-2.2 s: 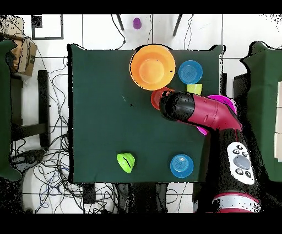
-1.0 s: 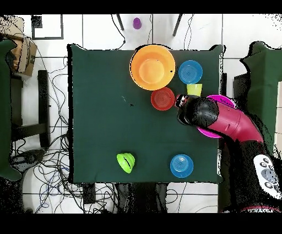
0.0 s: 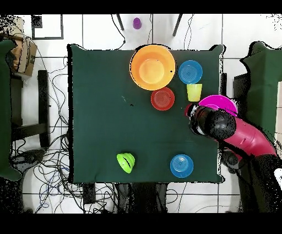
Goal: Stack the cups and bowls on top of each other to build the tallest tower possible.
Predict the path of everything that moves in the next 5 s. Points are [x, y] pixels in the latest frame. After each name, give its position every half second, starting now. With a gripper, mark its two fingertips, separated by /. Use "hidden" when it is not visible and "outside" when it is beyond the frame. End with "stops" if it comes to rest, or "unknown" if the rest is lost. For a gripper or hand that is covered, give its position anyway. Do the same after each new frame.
gripper: [191, 108]/[199, 112] [192, 109]/[201, 112] [187, 108]/[195, 111] [181, 110]/[189, 112] [179, 110]/[187, 113] [181, 107]/[189, 110] [185, 105]/[194, 107] [190, 106]/[199, 109] [198, 107]/[207, 110] [196, 109]/[205, 112] [190, 107]/[199, 110]

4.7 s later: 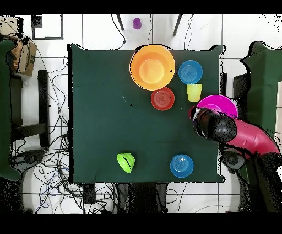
gripper: [195, 108]/[203, 111] [189, 107]/[198, 109] [189, 107]/[198, 109] [189, 107]/[198, 109] [192, 101]/[201, 104] [194, 85]/[203, 88] [187, 73]/[197, 75] [182, 72]/[191, 74] [185, 66]/[194, 68] [185, 70]/[194, 72] [188, 72]/[197, 74]

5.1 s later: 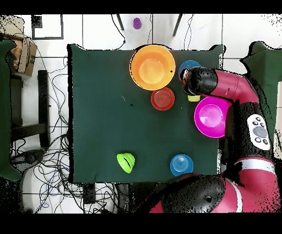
gripper: [188, 73]/[196, 75] [182, 81]/[190, 82] [180, 82]/[188, 83] [186, 88]/[194, 90] [192, 99]/[200, 100] [194, 95]/[202, 97] [194, 88]/[202, 93] [199, 86]/[206, 91] [202, 82]/[210, 86] [199, 81]/[208, 80] [195, 80]/[204, 79]

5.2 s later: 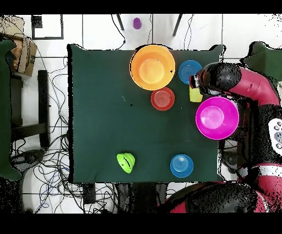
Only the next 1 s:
gripper: [194, 80]/[203, 79] [192, 79]/[201, 77] [187, 78]/[195, 73]

